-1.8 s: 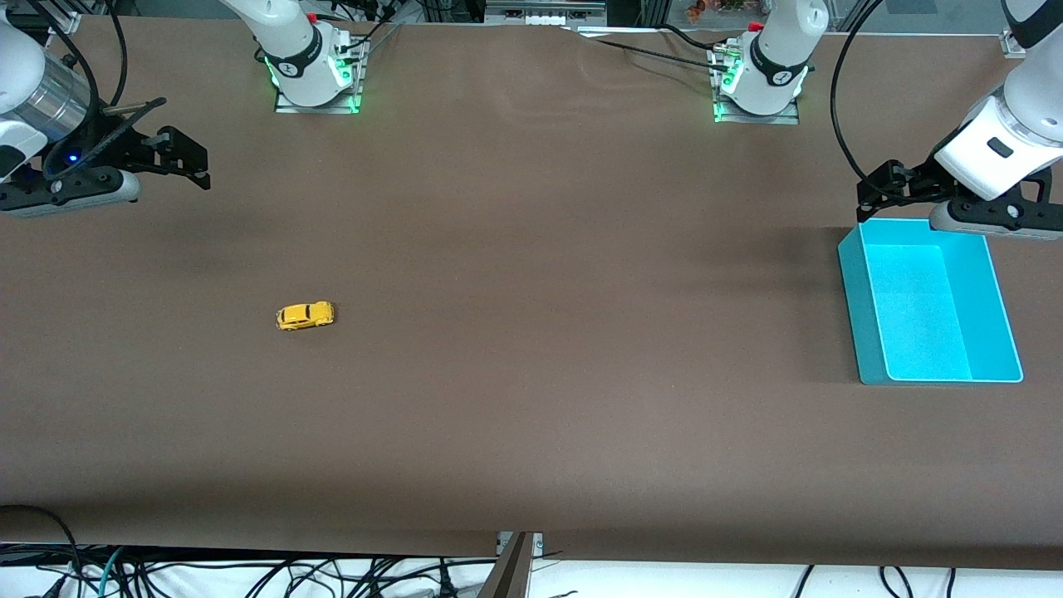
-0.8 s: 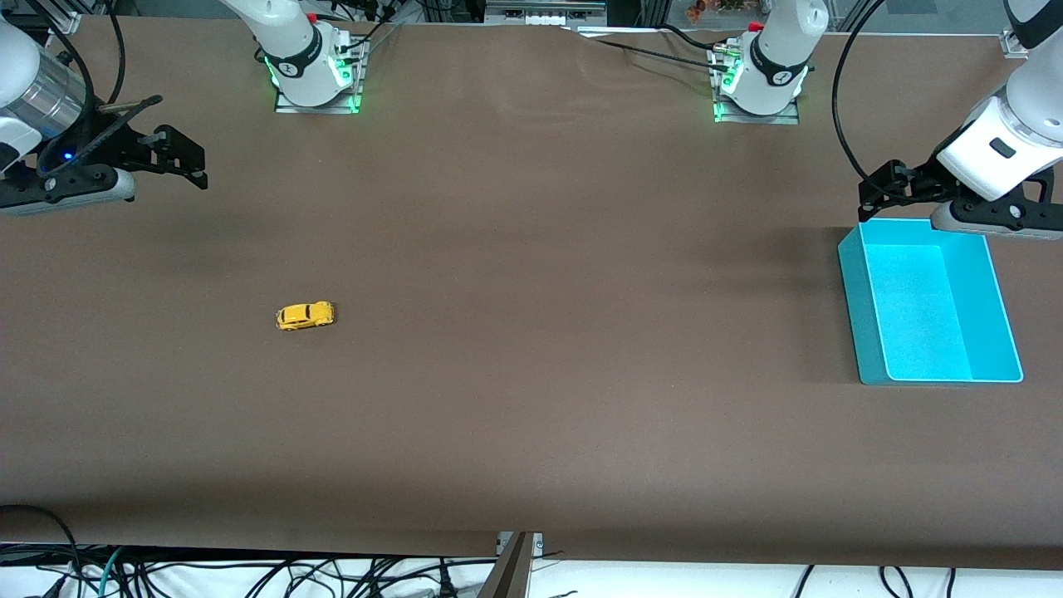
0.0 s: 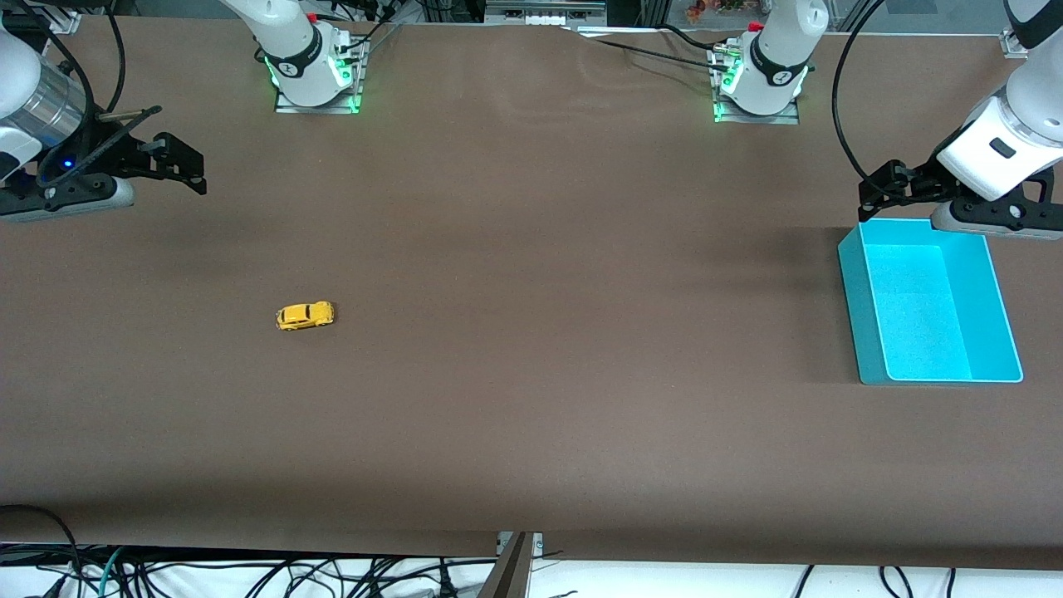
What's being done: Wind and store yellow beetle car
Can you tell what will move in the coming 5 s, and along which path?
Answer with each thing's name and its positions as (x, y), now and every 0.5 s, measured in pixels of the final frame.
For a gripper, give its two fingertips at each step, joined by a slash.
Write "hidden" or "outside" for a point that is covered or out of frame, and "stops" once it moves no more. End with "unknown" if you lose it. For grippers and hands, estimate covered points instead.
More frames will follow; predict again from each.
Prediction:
yellow beetle toy car: (306, 316) (306, 316) (306, 316) (306, 316) (306, 316) (306, 316) (306, 316) (306, 316) (306, 316) (301, 315) (284, 314)
robot's right gripper: (134, 199)/(200, 188) (141, 209)/(206, 199) (146, 210)/(210, 198) (211, 252)/(252, 214) (257, 304)/(272, 258) (281, 332)/(289, 289) (292, 331)/(298, 293) (293, 327)/(298, 299) (294, 324)/(297, 304) (293, 324)/(296, 304) (274, 324)/(276, 305)

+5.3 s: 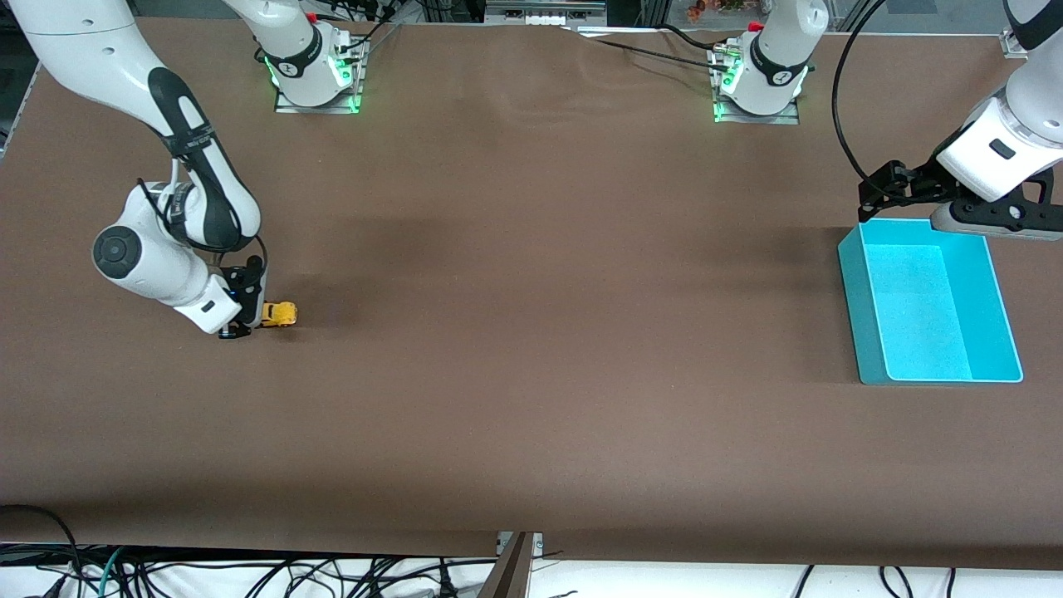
yellow beetle toy car: (269, 314) (237, 312) (216, 308) (227, 303) (354, 291) (577, 268) (796, 244) (811, 243) stops
robot's left gripper: (863, 216)/(928, 222) (863, 216)/(928, 222) (863, 216)/(928, 222) (863, 216)/(928, 222) (863, 216)/(928, 222) (863, 216)/(928, 222) (863, 216)/(928, 222) (863, 215)/(927, 221) (836, 194)/(895, 208) (807, 196)/(845, 229) (803, 212)/(824, 251)
robot's right gripper: (257, 325)/(259, 305) (222, 323)/(224, 303) (191, 316)/(193, 296) (192, 319)/(195, 291) (185, 342)/(192, 299) (172, 321)/(196, 274) (140, 256)/(191, 217) (139, 245)/(194, 210) (117, 204)/(182, 188) (89, 159)/(158, 151) (92, 161)/(161, 154)

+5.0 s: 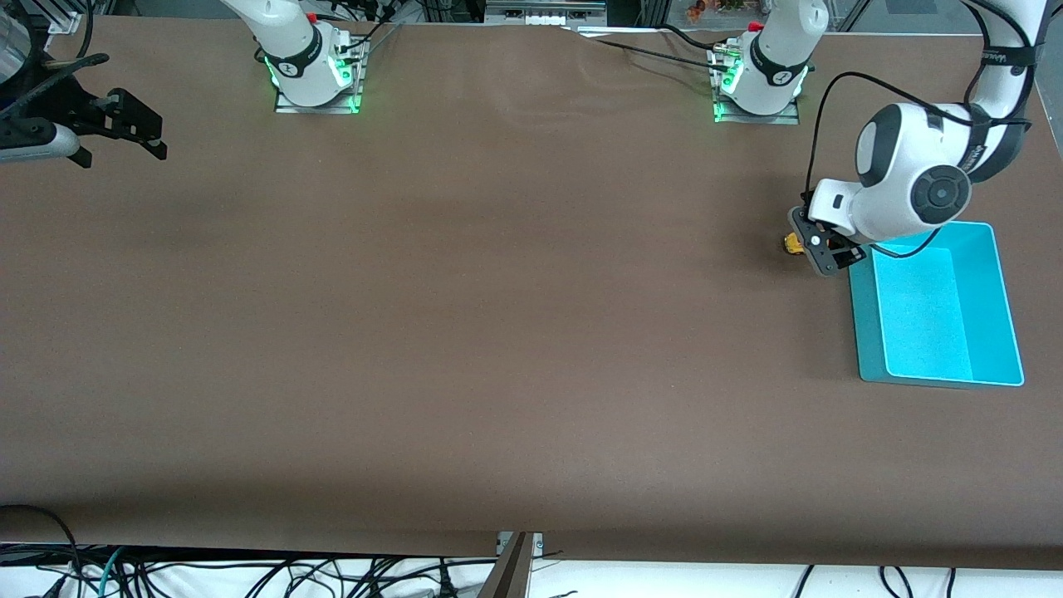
yellow beetle toy car: (811, 243) (811, 243) (811, 243) (811, 243) (811, 247) (804, 259) (821, 277) (863, 292) (905, 306) (907, 309) (904, 315)
robot's left gripper: (804, 212)/(824, 251) (805, 216)/(817, 255) (808, 223)/(819, 261) (802, 226)/(812, 259) (803, 237)/(809, 257) (794, 250)/(797, 272) (806, 265)/(810, 290) (892, 276)/(892, 302) (893, 296)/(892, 319) (896, 299)/(895, 321) (906, 291)/(905, 334)
robot's right gripper: (92, 161)/(161, 154) (93, 163)/(162, 156) (83, 162)/(154, 155) (85, 164)/(155, 157) (80, 164)/(150, 158) (81, 166)/(150, 160) (64, 163)/(132, 159) (87, 154)/(152, 154) stops

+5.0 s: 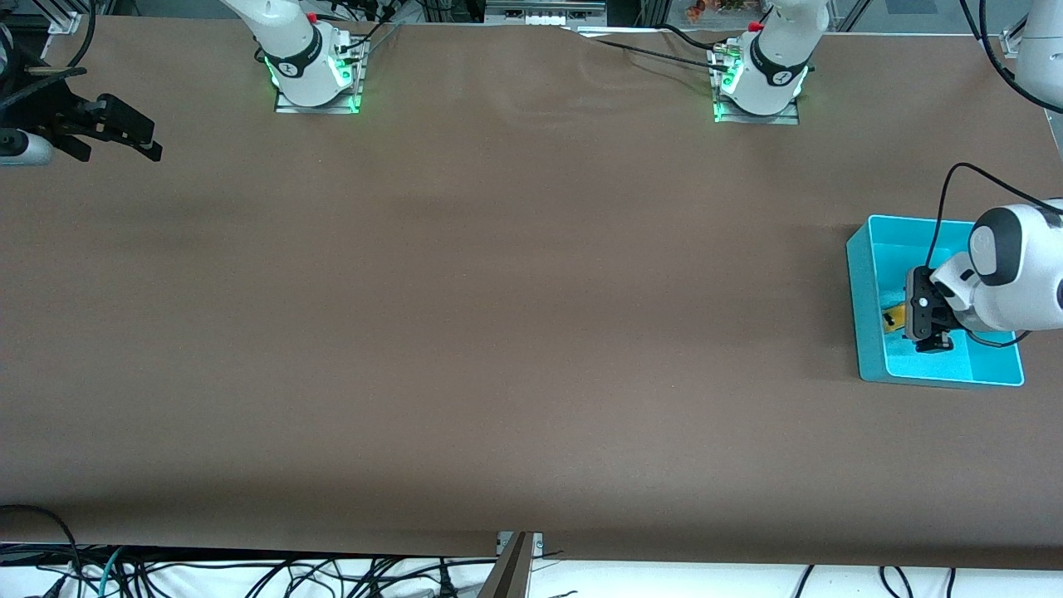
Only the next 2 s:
robot's left gripper: (907, 291)/(907, 335) (948, 276)/(951, 327) (928, 259)/(943, 315) (871, 239)/(913, 290) (868, 230)/(932, 250)

